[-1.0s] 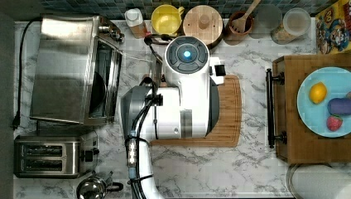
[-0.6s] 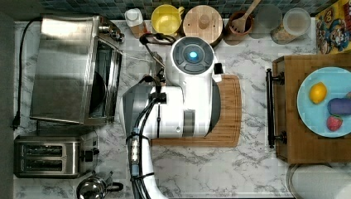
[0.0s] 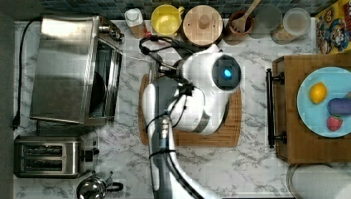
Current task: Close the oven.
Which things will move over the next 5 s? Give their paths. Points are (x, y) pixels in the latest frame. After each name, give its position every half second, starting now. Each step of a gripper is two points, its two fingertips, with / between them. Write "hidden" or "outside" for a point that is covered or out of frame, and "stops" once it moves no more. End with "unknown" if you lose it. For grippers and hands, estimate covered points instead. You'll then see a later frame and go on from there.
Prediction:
glass toaster oven door: (137, 89) (137, 89) (137, 89) (137, 89) (137, 89) (137, 89) (137, 89) (137, 89) (134, 88) (130, 87) (124, 85)
gripper: (175, 73)/(170, 72) (180, 87)/(176, 86) (177, 94)/(174, 93) (169, 97)/(166, 96) (163, 96)/(160, 95) (161, 92)/(158, 91) (161, 92)/(157, 91) (160, 91)/(157, 91) (156, 89)/(152, 89) (150, 86)/(146, 87) (136, 80)/(132, 81)

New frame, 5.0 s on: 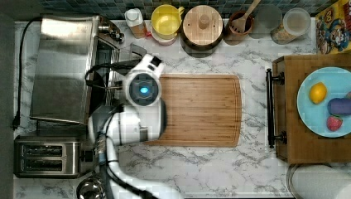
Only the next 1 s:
glass toaster oven door: (124, 85) (108, 83) (102, 82)
gripper: (136, 80)/(132, 81) (99, 87)/(94, 87) (76, 89)/(71, 88)

